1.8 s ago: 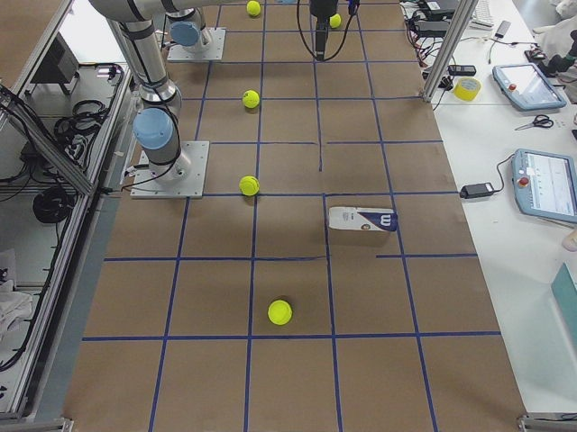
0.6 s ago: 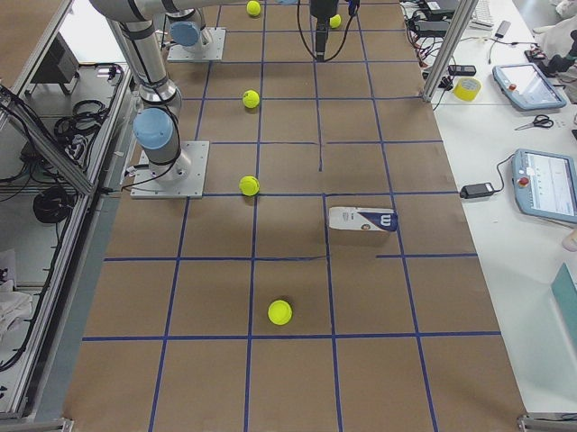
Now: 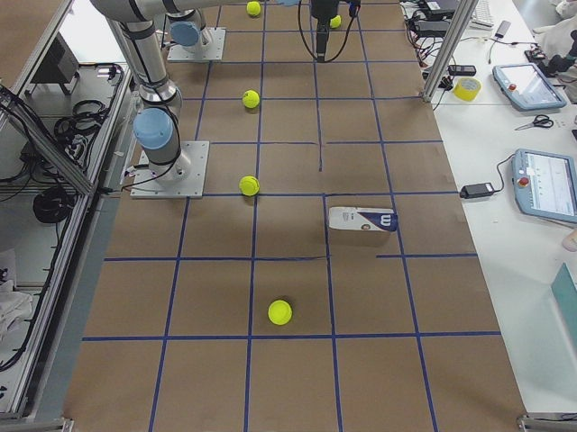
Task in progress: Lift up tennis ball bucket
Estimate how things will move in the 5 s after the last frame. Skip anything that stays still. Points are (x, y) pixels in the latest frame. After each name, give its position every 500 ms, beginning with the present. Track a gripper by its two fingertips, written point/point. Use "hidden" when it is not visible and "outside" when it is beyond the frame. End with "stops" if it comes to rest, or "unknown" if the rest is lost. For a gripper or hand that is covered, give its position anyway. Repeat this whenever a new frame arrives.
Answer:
white and blue tennis ball can: (362, 220) (362, 220) (362, 220) (362, 220) (362, 220) (363, 218) (365, 216) (367, 190) (368, 151) (359, 119) (351, 87)
robot's right gripper: (323, 46)/(321, 62) (337, 75)/(335, 93) (357, 135)/(355, 155) (366, 184)/(366, 205) (365, 204)/(367, 226) (362, 210)/(364, 231) (362, 212)/(363, 229) (368, 195)/(368, 211) (370, 147)/(368, 160) (362, 103)/(357, 115) (349, 83)/(350, 94)

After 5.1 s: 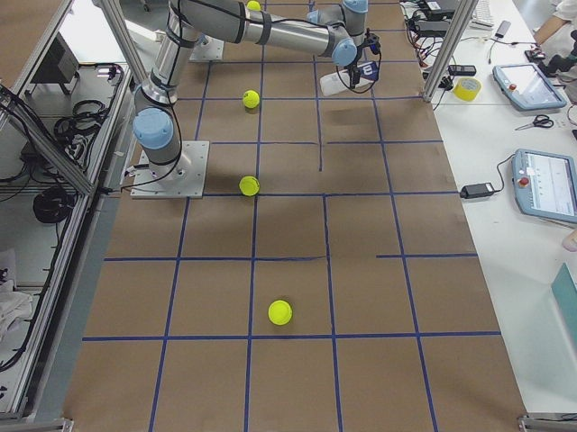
robot's left gripper: outside outside outside outside outside outside outside outside (333, 14)/(336, 17) (343, 36)/(348, 37) (346, 50)/(351, 48)
robot's right gripper: (346, 79)/(350, 90) (341, 68)/(354, 74) (341, 69)/(357, 68) (341, 75)/(357, 71) (339, 81)/(355, 76) (338, 73)/(358, 67) (350, 58)/(373, 53) (356, 55)/(380, 52) (344, 47)/(363, 52) (317, 49)/(328, 60) (313, 41)/(317, 57)

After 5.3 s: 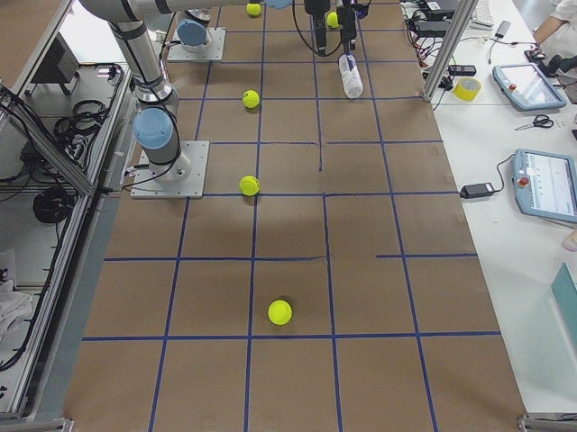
white and blue tennis ball can: (351, 76) (351, 76) (352, 77) (353, 72) (355, 61) (356, 50) (351, 45) (348, 44) (346, 46) stops
robot's left gripper: (345, 54)/(351, 51) (345, 58)/(351, 54) (344, 61)/(349, 58) (347, 60)/(348, 59) (354, 47)/(356, 47) (357, 31)/(357, 31) (351, 26)/(351, 26) (347, 29)/(347, 29) (345, 35)/(345, 35) (344, 38)/(344, 38) (344, 36)/(342, 42)

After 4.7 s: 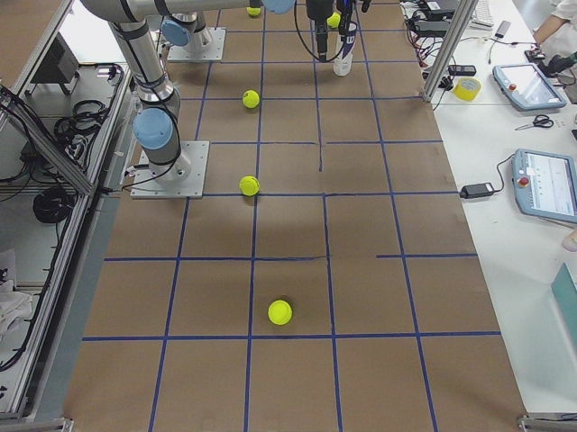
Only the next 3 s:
robot's left gripper: (343, 39)/(343, 40) (346, 28)/(342, 39) (343, 6)/(340, 19) outside outside outside outside

